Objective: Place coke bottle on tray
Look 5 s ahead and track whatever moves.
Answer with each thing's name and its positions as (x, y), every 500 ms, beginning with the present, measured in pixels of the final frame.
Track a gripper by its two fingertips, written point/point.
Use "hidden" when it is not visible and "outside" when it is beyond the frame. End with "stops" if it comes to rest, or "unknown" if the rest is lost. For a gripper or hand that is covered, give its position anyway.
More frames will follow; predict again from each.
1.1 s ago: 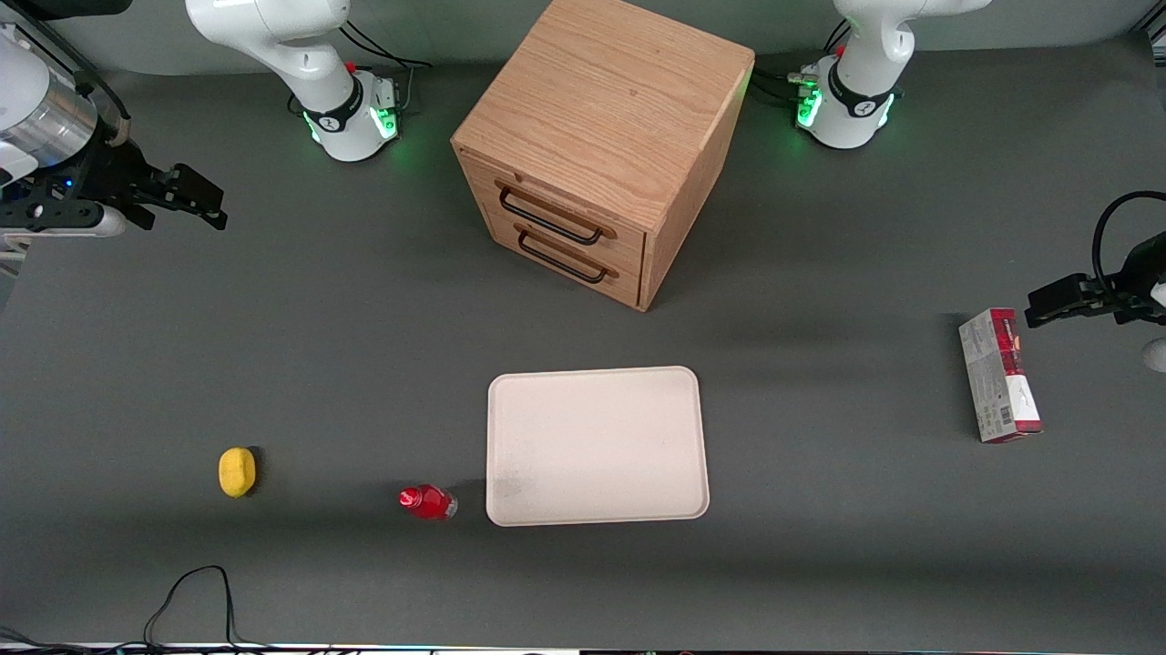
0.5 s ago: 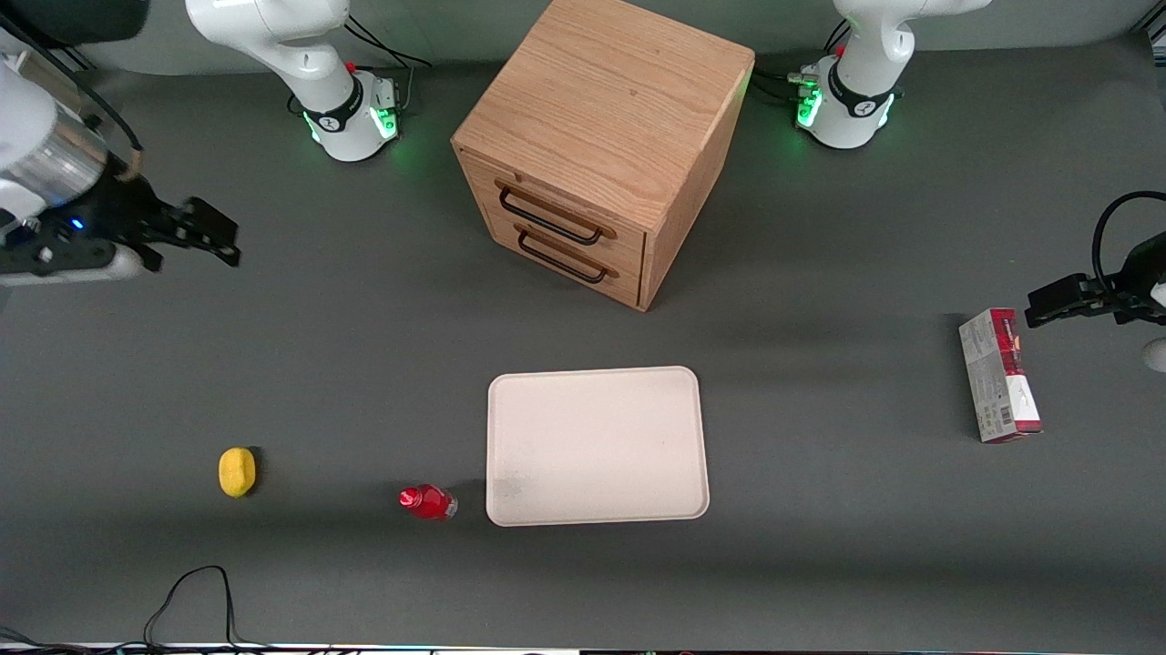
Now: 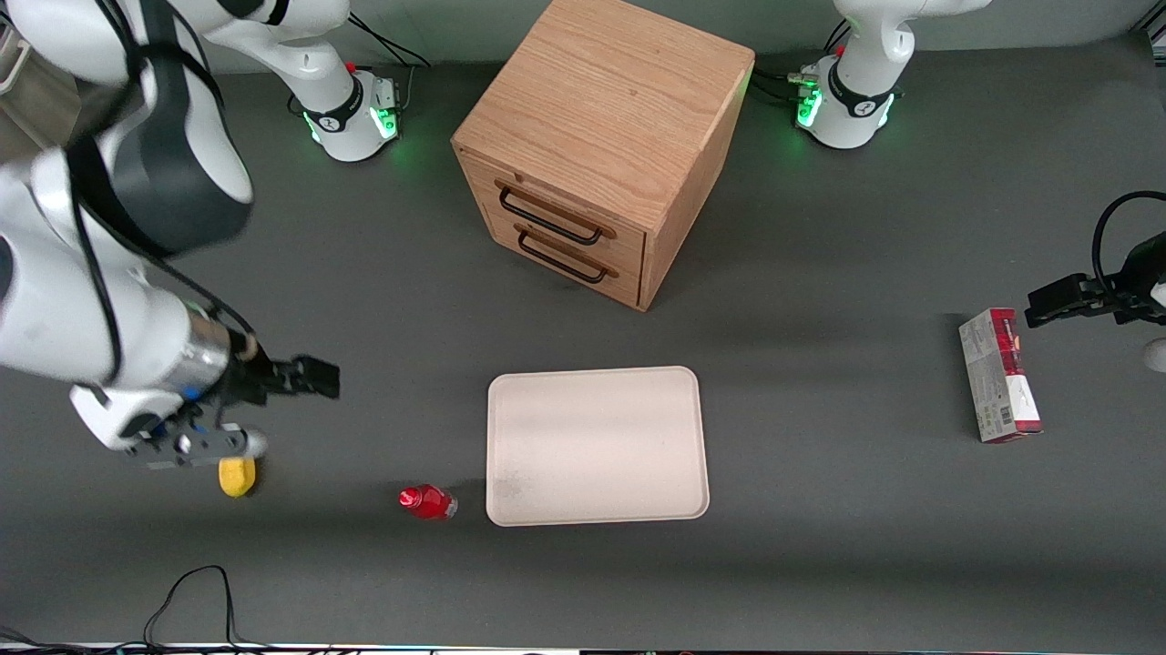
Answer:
red coke bottle: (428, 502) (428, 502) (428, 502) (428, 502) (426, 500) (414, 484) (417, 447) (434, 426) (488, 447) (506, 460) (510, 469)
gripper: (269, 398)/(336, 392) (316, 457)/(379, 451) (369, 495)/(427, 492) (386, 501)/(437, 498) (403, 500)/(423, 499) (379, 480)/(400, 479) (328, 407)/(353, 403) (407, 408)/(431, 401) (470, 430)/(492, 423) (499, 450)/(518, 442) (500, 458)/(518, 451)

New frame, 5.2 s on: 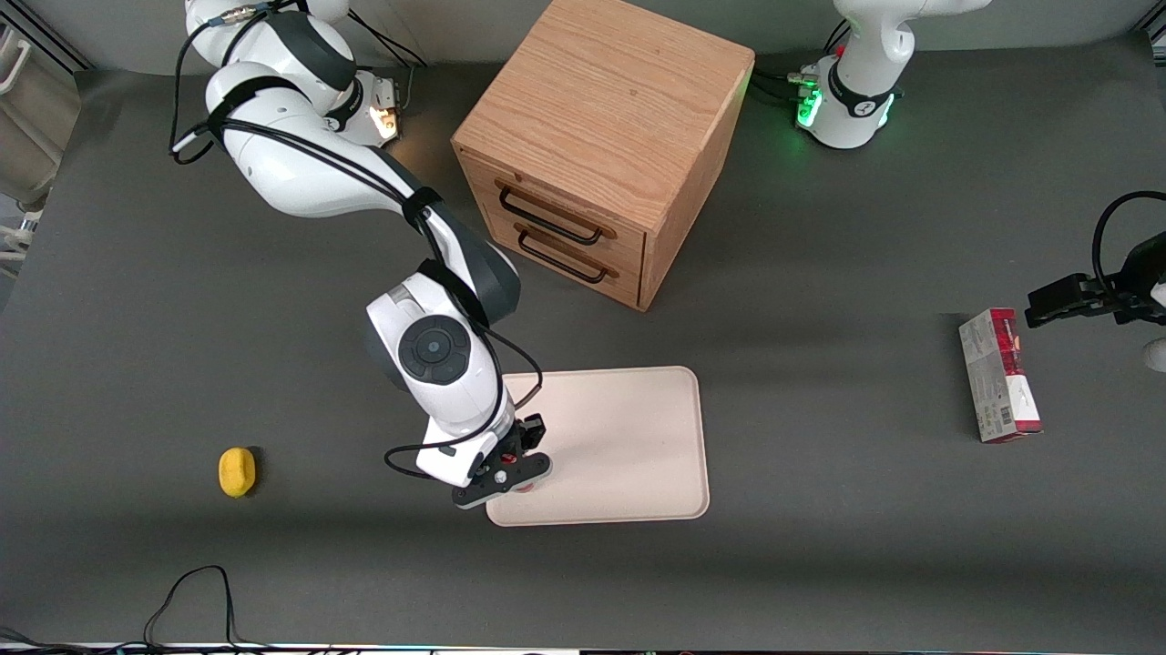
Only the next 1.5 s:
gripper: (501, 465)/(519, 457) (469, 479)/(514, 463) (355, 408)/(418, 398) (190, 285)/(253, 283)

